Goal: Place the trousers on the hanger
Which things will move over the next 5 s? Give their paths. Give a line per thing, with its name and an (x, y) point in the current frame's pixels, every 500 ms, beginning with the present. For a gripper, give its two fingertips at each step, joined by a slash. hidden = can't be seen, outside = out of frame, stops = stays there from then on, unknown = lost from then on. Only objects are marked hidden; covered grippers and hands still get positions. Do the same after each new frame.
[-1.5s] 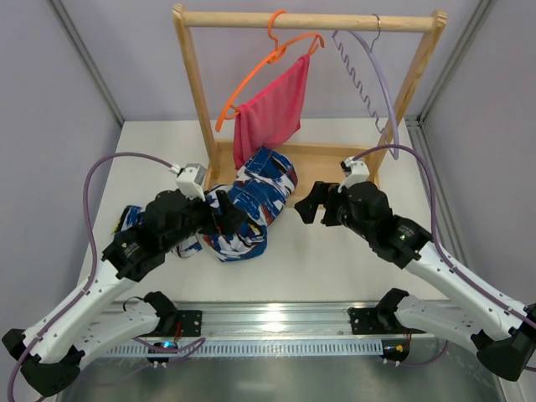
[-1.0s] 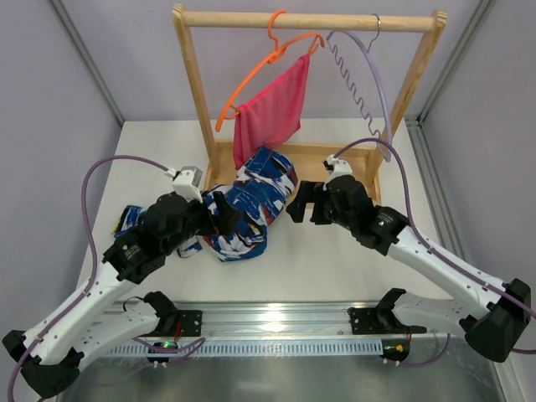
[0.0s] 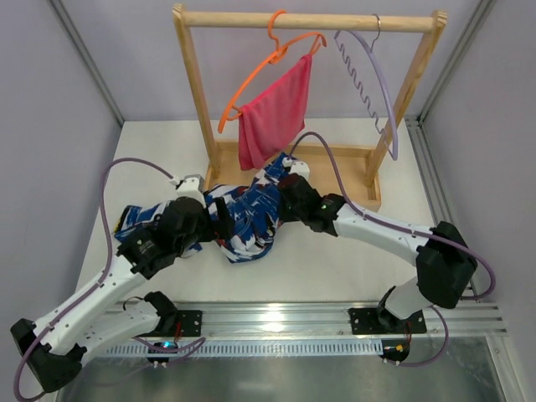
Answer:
blue patterned trousers: (231, 214) (235, 215) (239, 216) (243, 216) (263, 228) (268, 230) (268, 230) (269, 229) (271, 228) (274, 226) (277, 229)
robot's left gripper: (204, 223)/(233, 221) (202, 234)/(229, 226) (230, 225)/(242, 222) (292, 247)/(294, 248) (305, 267)/(313, 273) (265, 229)/(285, 233) (201, 213)/(219, 198) (177, 230)/(189, 206) (163, 238)/(174, 215) (164, 227)/(167, 220) (146, 203)/(146, 203)
robot's right gripper: (281, 210)/(281, 210) (295, 219)/(299, 219) (301, 213)/(310, 212) (326, 207)/(338, 208) (320, 211)/(334, 212) (334, 214)/(349, 218) (360, 195)/(372, 203) (348, 196)/(352, 198) (356, 192)/(356, 192) (358, 195)/(359, 195) (367, 197)/(368, 197)

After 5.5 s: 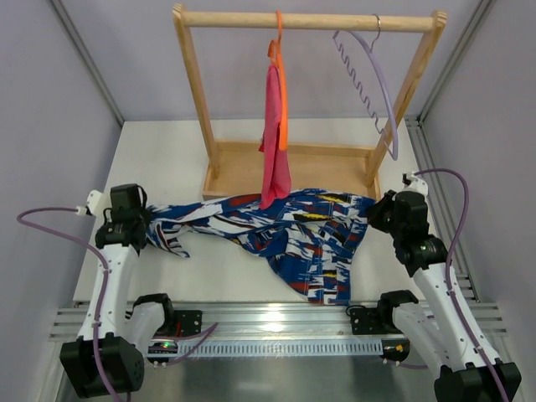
robot's left gripper: (142, 217)/(142, 216) (145, 205)/(153, 194) (137, 222)/(143, 209) (128, 241)/(129, 232) (115, 240)/(116, 231) (137, 235)/(138, 227) (133, 249)/(134, 241) (136, 260)/(134, 244) (133, 240)/(133, 225) (154, 234)/(155, 217) (153, 230)/(154, 220)

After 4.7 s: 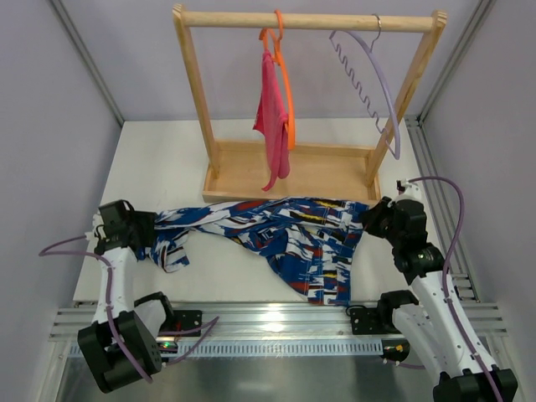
blue patterned trousers: (275, 240) (275, 240) (281, 238) (292, 235) (301, 232) stops
robot's left gripper: (156, 231)/(157, 216) (154, 230)/(154, 222) (153, 224)/(153, 224) (141, 201)/(141, 201) (170, 204)/(170, 204) (177, 203)/(184, 193) (164, 225)/(170, 206) (172, 243)/(169, 218) (174, 242)/(167, 223) (168, 234)/(168, 233) (140, 199)/(140, 199)
robot's right gripper: (362, 214)/(363, 215) (362, 214)/(362, 214) (372, 214)/(372, 214) (409, 203)/(409, 203) (424, 209)/(424, 209) (420, 207)/(421, 207) (415, 205)/(416, 206) (413, 206)/(414, 206) (412, 206)/(412, 206) (412, 206)/(413, 207) (425, 205)/(426, 206)

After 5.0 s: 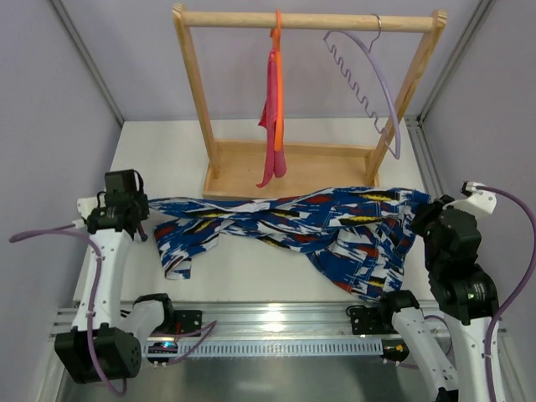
blue patterned trousers: (306, 230) (297, 224) (297, 222) (296, 219) (295, 215) (293, 216) stops
robot's left gripper: (143, 201)/(143, 201) (103, 195)/(103, 195) (133, 190)/(133, 190) (156, 174)/(156, 174) (161, 164)/(168, 159) (146, 189)/(158, 180) (156, 208)/(167, 200) (159, 198)/(159, 198) (135, 169)/(140, 166) (146, 199)/(163, 187) (179, 243)/(199, 233)
robot's right gripper: (424, 205)/(425, 205) (466, 209)/(467, 209) (428, 194)/(428, 194) (429, 189)/(430, 190) (423, 183)/(423, 184) (413, 168)/(424, 175) (404, 172)/(414, 179) (405, 171)/(415, 179) (405, 171)/(416, 179) (388, 168)/(399, 176) (355, 198)/(366, 206)

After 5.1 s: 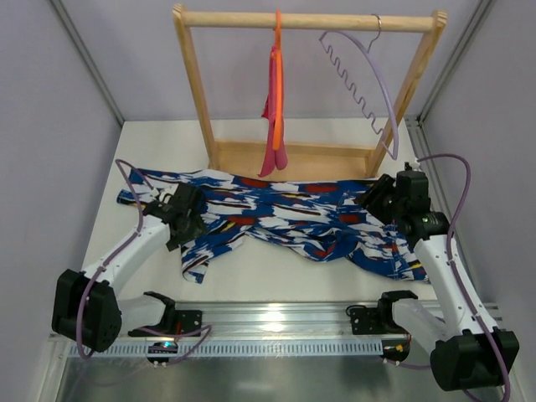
robot's left gripper: (179, 245)/(199, 234) (188, 259)/(206, 245) (190, 256)/(212, 243) (191, 263)/(211, 250) (203, 256)/(204, 256) (193, 241)/(193, 241) (173, 234)/(173, 233) (170, 229)/(170, 229) (137, 212)/(155, 196) (145, 245)/(166, 222) (154, 220)/(154, 220)
robot's right gripper: (357, 200)/(368, 208) (361, 218)/(373, 227) (411, 218)/(423, 235) (406, 225)/(416, 241) (396, 228)/(407, 243) (398, 224)/(410, 239) (397, 221)/(409, 236) (373, 222)/(387, 232) (318, 236)/(333, 233) (268, 245)/(281, 233) (261, 251)/(270, 238)

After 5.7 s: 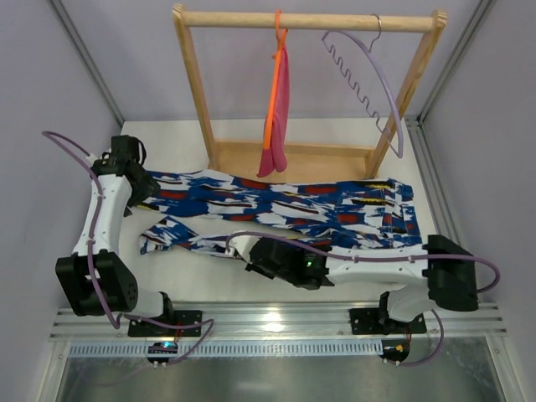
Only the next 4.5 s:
robot's left gripper: (132, 212)/(151, 196) (135, 229)/(152, 214) (164, 260)/(177, 242) (176, 209)/(176, 209) (159, 209)/(176, 197) (152, 240)/(163, 222) (163, 239)/(170, 222) (169, 231)/(169, 231) (127, 213)/(127, 213) (131, 214)/(134, 212)
robot's right gripper: (258, 257)/(258, 257) (269, 235)/(269, 235) (266, 238)/(266, 238) (269, 244)/(270, 244) (270, 245)/(270, 244) (270, 245)/(270, 245) (270, 245)/(270, 245) (270, 245)/(270, 245) (271, 242)/(271, 242) (263, 247)/(263, 247)

